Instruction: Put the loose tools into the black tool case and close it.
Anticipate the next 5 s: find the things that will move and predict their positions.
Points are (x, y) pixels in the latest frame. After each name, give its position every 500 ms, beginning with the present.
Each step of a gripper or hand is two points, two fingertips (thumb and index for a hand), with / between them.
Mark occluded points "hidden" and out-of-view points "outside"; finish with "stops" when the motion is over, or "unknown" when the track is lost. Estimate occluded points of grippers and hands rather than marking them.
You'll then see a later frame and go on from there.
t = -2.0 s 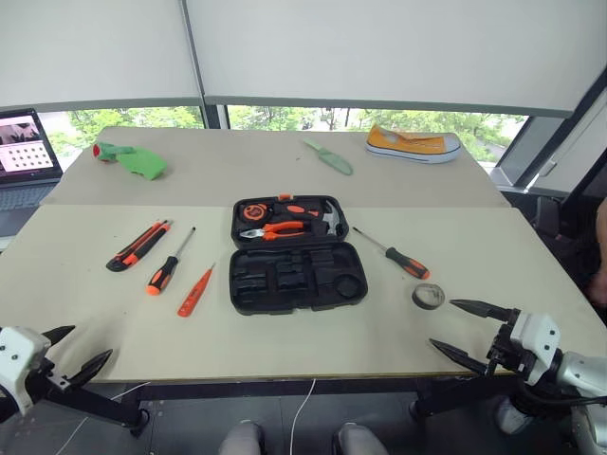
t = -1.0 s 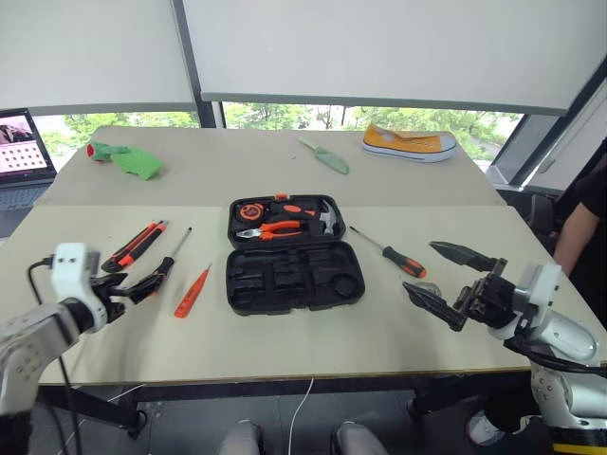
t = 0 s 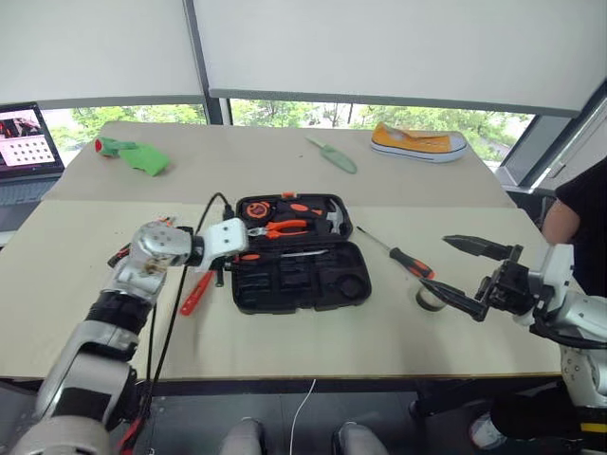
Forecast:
black and orange screwdriver: (404, 260) (406, 260) (410, 261) (408, 260) (404, 259) (400, 257) (404, 256) (353, 255) (302, 253) (314, 258) (321, 260)
left gripper: (263, 254)/(265, 261) (267, 252)/(269, 258) (282, 245)/(285, 253) (269, 247)/(276, 261) (230, 235)/(247, 271) (208, 257)/(224, 293) (226, 260)/(241, 298) (214, 264)/(233, 299) (203, 267)/(225, 300) stops
right gripper: (442, 238)/(418, 279) (434, 243)/(410, 283) (432, 246)/(408, 285) (457, 260)/(428, 291) (516, 287)/(477, 306) (464, 244)/(433, 265) (417, 257)/(406, 268) (365, 253)/(359, 263) (313, 248)/(312, 258) (321, 253)/(320, 262) (321, 221)/(319, 241)
human hand on the right: outside outside outside outside outside (579, 375)/(593, 407) outside outside (588, 384)/(603, 403) (586, 379)/(601, 403) (584, 377)/(598, 405)

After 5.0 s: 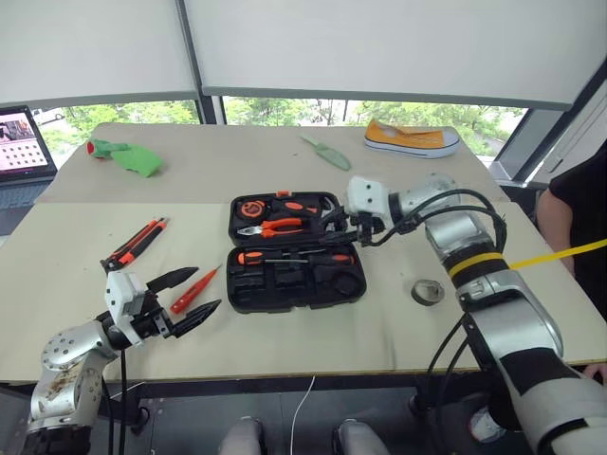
orange voltage tester pen: (194, 291) (192, 292) (189, 293) (191, 292) (191, 282) (190, 261) (270, 275) (265, 271) (267, 270) (266, 273) (263, 275)
left gripper: (199, 268)/(222, 300) (202, 267)/(226, 299) (161, 276)/(189, 300) (100, 307)/(135, 318) (159, 275)/(183, 289) (185, 257)/(193, 267) (265, 269)/(267, 280) (265, 267)/(267, 277) (286, 239)/(288, 246) (276, 255)/(278, 261) (258, 265)/(260, 271)
right gripper: (321, 221)/(319, 241) (303, 254)/(303, 259) (300, 236)/(298, 250) (367, 232)/(356, 277) (381, 234)/(371, 280) (384, 230)/(375, 279) (394, 242)/(384, 288) (396, 248)/(383, 294) (396, 249)/(385, 295) (400, 255)/(388, 300) (403, 256)/(390, 301)

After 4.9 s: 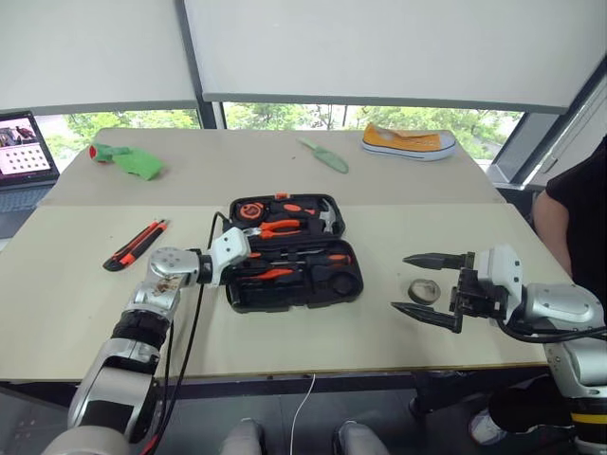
orange and black utility knife: (136, 246) (128, 250) (146, 241) (131, 246) (139, 244) (216, 225) (267, 270) (285, 288) (289, 292) stops
left gripper: (268, 266)/(269, 271) (182, 259)/(198, 274) (35, 316)/(80, 314) (130, 246)/(153, 247) (137, 245)/(155, 248) (212, 221)/(221, 237) (255, 269)/(259, 285) (274, 285)/(278, 301) (283, 284)/(289, 300) (286, 286)/(289, 297) (288, 287)/(289, 294)
right gripper: (403, 259)/(391, 303) (400, 242)/(384, 285) (388, 240)/(371, 281) (375, 238)/(360, 282) (389, 242)/(371, 286) (402, 253)/(387, 299) (408, 258)/(395, 304) (410, 258)/(396, 304) (408, 255)/(393, 300) (406, 256)/(391, 300) (404, 257)/(388, 300)
human hand on the right: outside outside (586, 388)/(599, 419) (578, 380)/(591, 409) (586, 381)/(597, 409) outside outside outside outside outside outside

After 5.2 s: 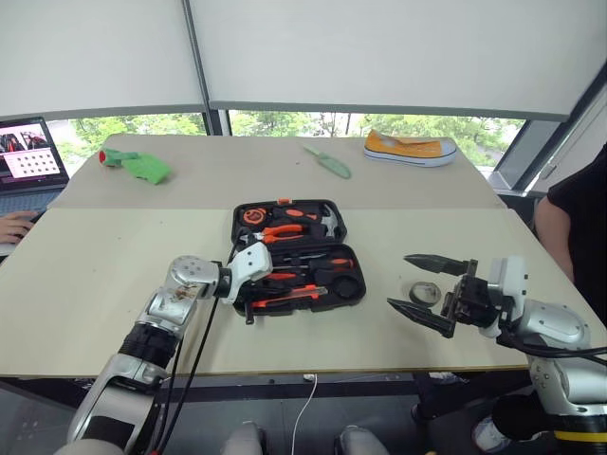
black and orange screwdriver: (272, 261) (272, 261) (270, 261) (270, 262) (268, 262) (265, 261) (268, 261) (268, 262) (266, 263) (267, 276) (269, 280)
black and orange screwdriver: (321, 264) (321, 264) (318, 264) (321, 265) (318, 265) (316, 264) (319, 264) (320, 265) (318, 269) (321, 286) (323, 294)
orange voltage tester pen: (267, 278) (267, 278) (265, 278) (266, 280) (263, 280) (261, 279) (264, 278) (264, 279) (260, 281) (259, 295) (259, 299)
orange and black utility knife: (288, 297) (287, 297) (286, 296) (287, 299) (284, 299) (281, 298) (285, 297) (284, 299) (281, 302) (278, 318) (277, 324)
roll of tape: (425, 295) (426, 295) (424, 294) (426, 297) (401, 288) (351, 278) (347, 286) (346, 290) (343, 294) (345, 316) (345, 325)
black tool case: (294, 258) (294, 258) (293, 258) (294, 260) (291, 260) (289, 259) (293, 258) (292, 259) (290, 260) (291, 275) (291, 281)
left gripper: (289, 288)/(289, 293) (250, 245)/(261, 271) (228, 293)/(237, 338) (253, 296)/(261, 343) (249, 300)/(256, 347) (240, 300)/(252, 344) (228, 274)/(242, 305) (225, 255)/(235, 271) (230, 250)/(232, 256) (230, 260)/(232, 265) (234, 253)/(235, 258)
right gripper: (403, 258)/(387, 300) (464, 287)/(438, 320) (468, 315)/(448, 348) (430, 297)/(418, 327) (397, 291)/(391, 298) (348, 281)/(343, 290) (349, 260)/(345, 282) (350, 243)/(347, 264) (344, 243)/(344, 249) (348, 259)/(348, 263) (355, 257)/(355, 261)
human hand on the right: outside outside outside outside outside (587, 374)/(601, 396) outside outside (582, 380)/(600, 401) (582, 381)/(596, 408) (586, 381)/(599, 410)

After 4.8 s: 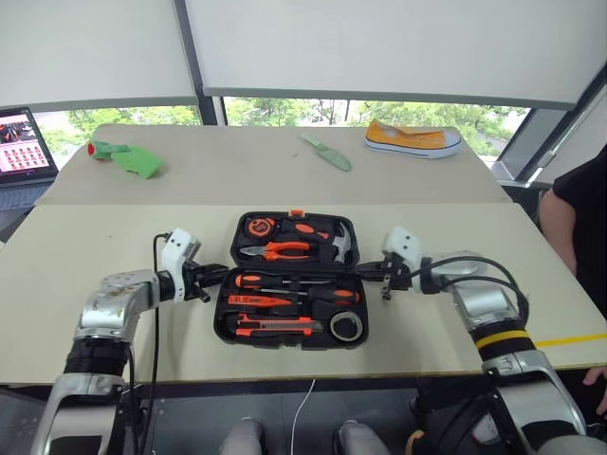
black and orange screwdriver: (269, 281) (267, 279) (265, 279) (266, 275) (270, 268) hidden hidden hidden hidden hidden hidden
black and orange screwdriver: (323, 295) (322, 293) (319, 292) (321, 283) (324, 277) hidden hidden hidden hidden hidden hidden
orange voltage tester pen: (260, 300) (258, 298) (256, 298) (259, 292) (264, 287) hidden hidden hidden hidden hidden hidden
orange and black utility knife: (277, 325) (276, 322) (274, 323) (279, 314) (283, 310) hidden hidden hidden hidden hidden hidden
roll of tape: (346, 326) (343, 322) (341, 322) (345, 309) (348, 303) hidden hidden hidden hidden hidden hidden
black tool case: (292, 282) (290, 280) (288, 280) (290, 270) (295, 265) (296, 299) (296, 299) (296, 289) (298, 275) (296, 276) (294, 279)
left gripper: (229, 267)/(230, 272) (242, 232)/(242, 237) (243, 234)/(243, 240) (238, 230)/(238, 238) (220, 230)/(227, 240) (197, 264)/(217, 282) (234, 240)/(239, 245) (235, 261)/(235, 266) (231, 272)/(231, 276) (295, 260)/(295, 264) (306, 268)/(306, 271)
right gripper: (354, 268)/(354, 272) (357, 241)/(357, 244) (344, 246)/(344, 250) (344, 238)/(344, 243) (361, 241)/(359, 250) (382, 283)/(377, 304) (359, 342)/(358, 348) (342, 326)/(342, 329) (356, 282)/(356, 285) (353, 282)/(353, 285) (332, 301)/(332, 304)
human hand on the right: (584, 383)/(598, 412) (588, 379)/(600, 408) (581, 376)/(598, 399) (579, 377)/(593, 405) stops

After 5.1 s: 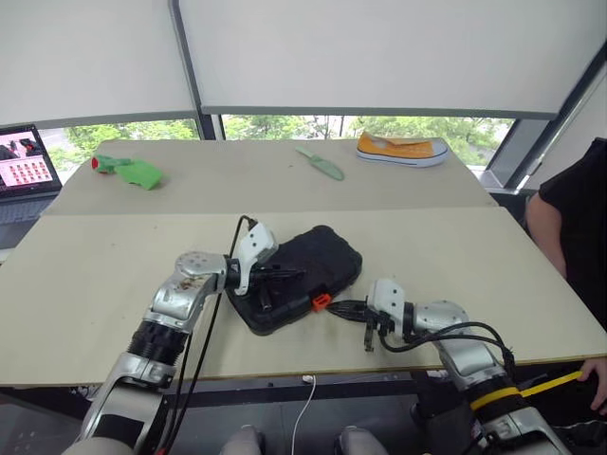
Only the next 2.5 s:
right gripper: (326, 306)/(326, 309) (310, 313)/(310, 316) (313, 307)/(313, 310) (314, 304)/(314, 307) (313, 305)/(313, 308) (319, 302)/(319, 306)

